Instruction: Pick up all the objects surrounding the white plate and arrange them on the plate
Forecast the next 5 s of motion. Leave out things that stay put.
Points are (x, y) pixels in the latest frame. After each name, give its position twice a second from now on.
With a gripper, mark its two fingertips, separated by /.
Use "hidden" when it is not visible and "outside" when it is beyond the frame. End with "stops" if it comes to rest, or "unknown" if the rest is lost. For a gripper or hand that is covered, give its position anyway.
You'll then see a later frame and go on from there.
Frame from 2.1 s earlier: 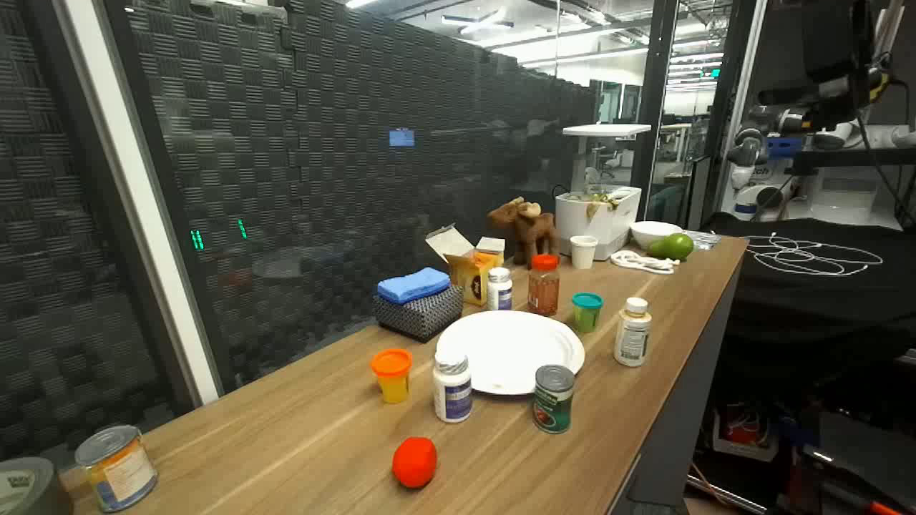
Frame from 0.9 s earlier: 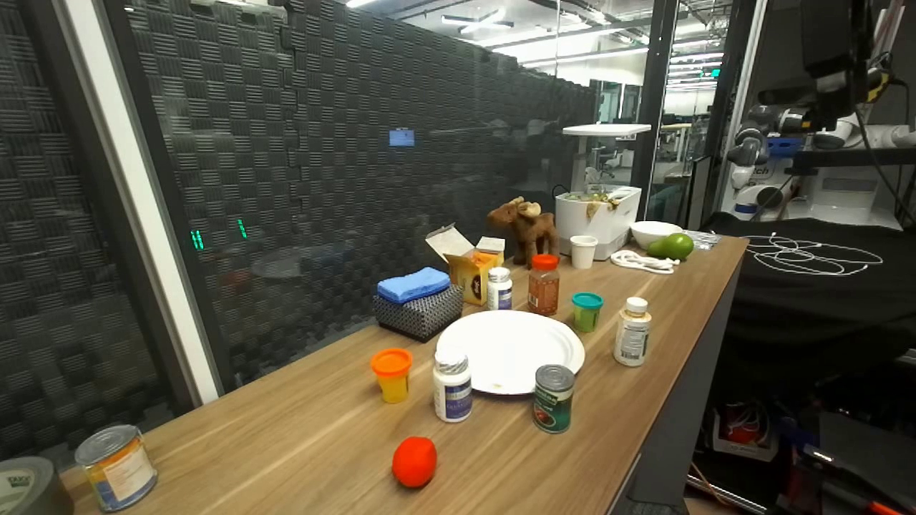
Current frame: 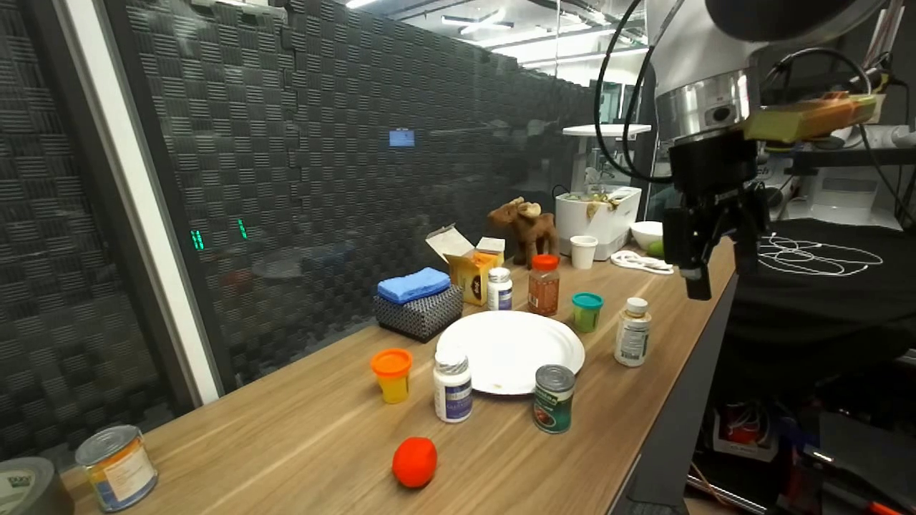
white pill bottle with tan neck band: (633, 332) (633, 332) (633, 332) (633, 332) (634, 330) (636, 326) (618, 304) (564, 296) (525, 300) (502, 305) (488, 312)
gripper: (748, 272)/(705, 296) (731, 303)/(688, 329) (683, 293)/(636, 313) (676, 297)/(628, 316) (660, 309)/(628, 321) (656, 310)/(635, 318) (643, 284)/(622, 293) (577, 271)/(557, 282) (531, 280)/(513, 292) (507, 286)/(490, 298) (501, 293)/(484, 305)

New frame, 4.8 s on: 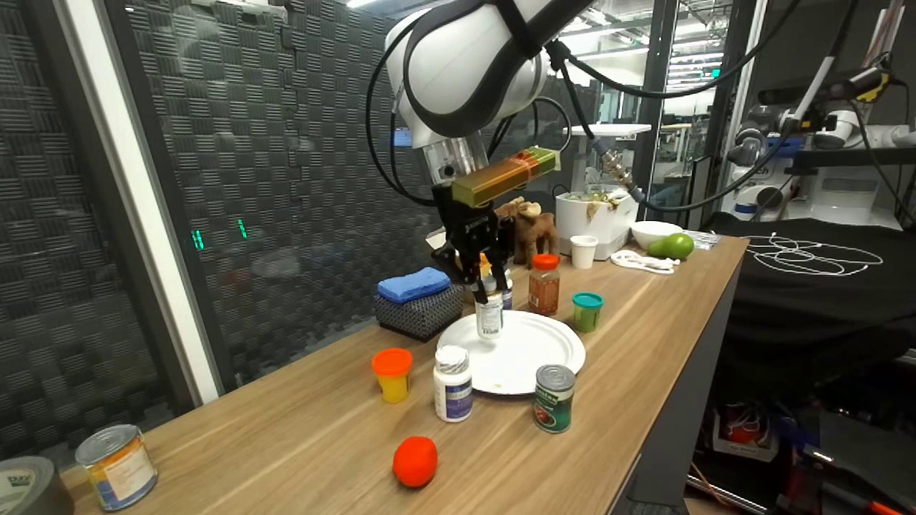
white pill bottle with blue label: (499, 290) (499, 290) (499, 290) (499, 290) (499, 290) (499, 290) (499, 290) (499, 290) (500, 290) (501, 287) (503, 271)
gripper: (502, 289)/(485, 301) (503, 294)/(481, 309) (513, 256)/(471, 280) (586, 215)/(547, 234) (590, 222)/(554, 248) (538, 221)/(505, 255) (519, 231)/(484, 256) (512, 253)/(477, 271) (514, 262)/(479, 280) (507, 272)/(491, 280) (513, 249)/(496, 258)

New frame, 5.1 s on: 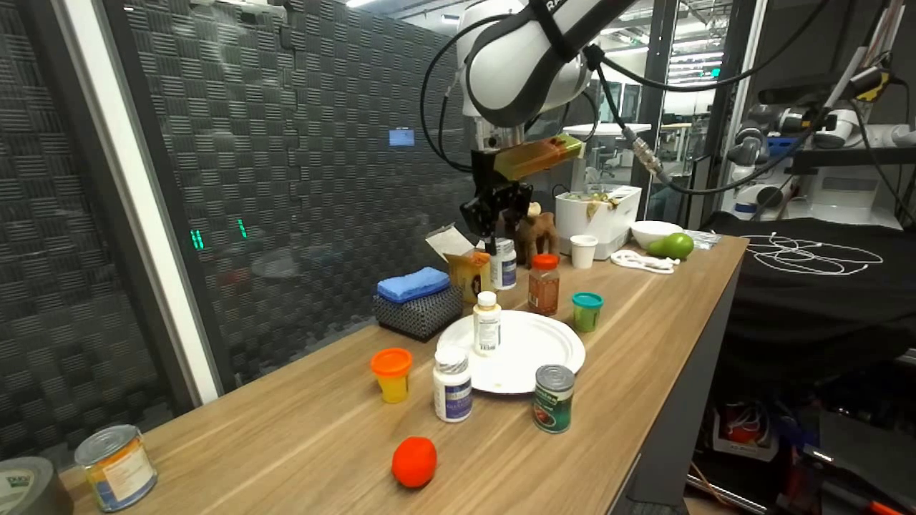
white pill bottle with blue label: (504, 265) (508, 293) (506, 303) (504, 313) (498, 313) (491, 312) stops
gripper: (510, 245)/(493, 254) (513, 272)/(496, 282) (513, 285)/(495, 296) (510, 289)/(492, 299) (494, 285)/(476, 295) (497, 273)/(463, 291) (527, 240)/(488, 259) (562, 220)/(521, 236) (569, 252)/(530, 268) (560, 261)/(528, 274) (556, 261)/(535, 267)

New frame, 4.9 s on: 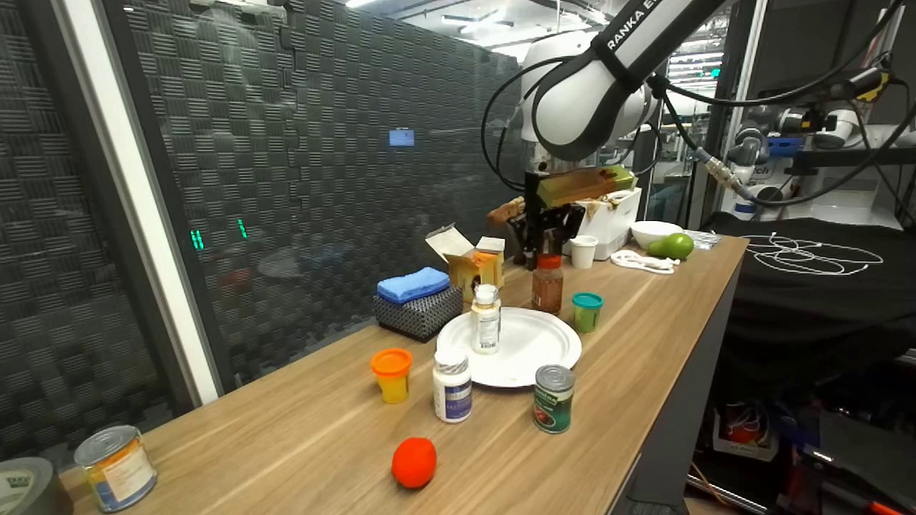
spice jar with red lid: (547, 285) (545, 270) (525, 263) (517, 291) (517, 305) (507, 318) stops
gripper: (555, 261)/(534, 267) (556, 245)/(534, 251) (531, 235)/(510, 244) (519, 262)/(497, 273) (522, 282)/(500, 294) (507, 290)/(485, 302) (504, 289)/(481, 302) (513, 272)/(474, 293) (512, 247)/(467, 269) (491, 235)/(446, 261) (474, 276)/(426, 311)

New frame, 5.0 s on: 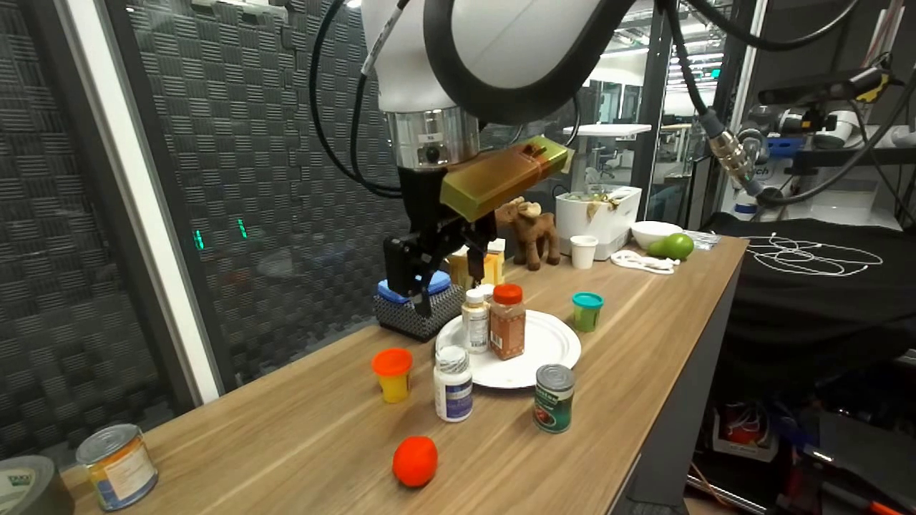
white pill bottle with blue label: (452, 385) (452, 385) (452, 385) (452, 384) (451, 379) (460, 352) (469, 328) (480, 328) stops
gripper: (474, 276)/(426, 311) (466, 313)/(416, 351) (475, 340)/(426, 380) (480, 346)/(438, 381) (471, 357)/(450, 375) (476, 333)/(454, 348) (487, 307)/(465, 319) (497, 308)/(476, 321) (502, 314)/(478, 329) (495, 274)/(449, 302) (445, 301)/(401, 338)

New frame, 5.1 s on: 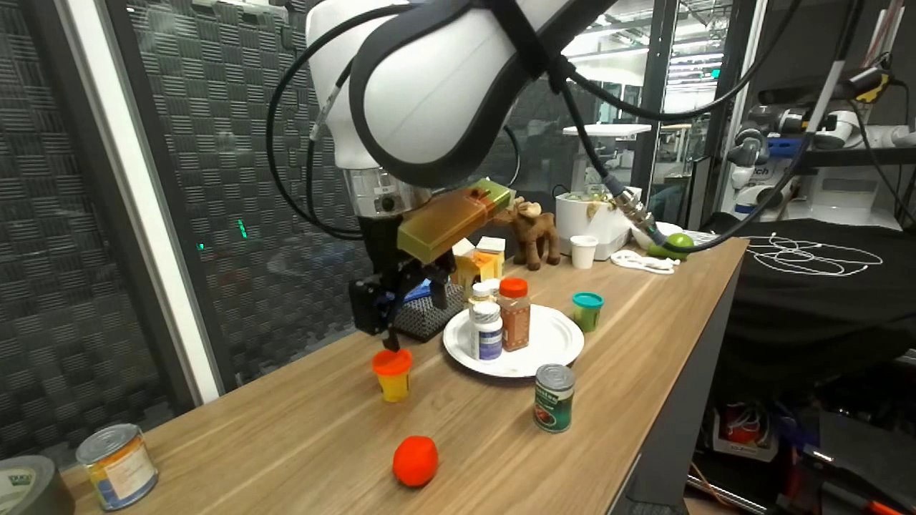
yellow tub with orange lid: (392, 375) (392, 375) (392, 375) (393, 373) (395, 370) (420, 342) (455, 306) (489, 273) (520, 294) (524, 312) (524, 333)
gripper: (438, 307)/(395, 346) (409, 322)/(368, 362) (405, 335)/(368, 375) (405, 340)/(368, 380) (400, 351)/(380, 373) (411, 326)/(390, 347) (440, 269)/(417, 288) (498, 251)/(475, 271) (534, 275)/(512, 293) (532, 293)/(509, 310) (531, 317)/(510, 335)

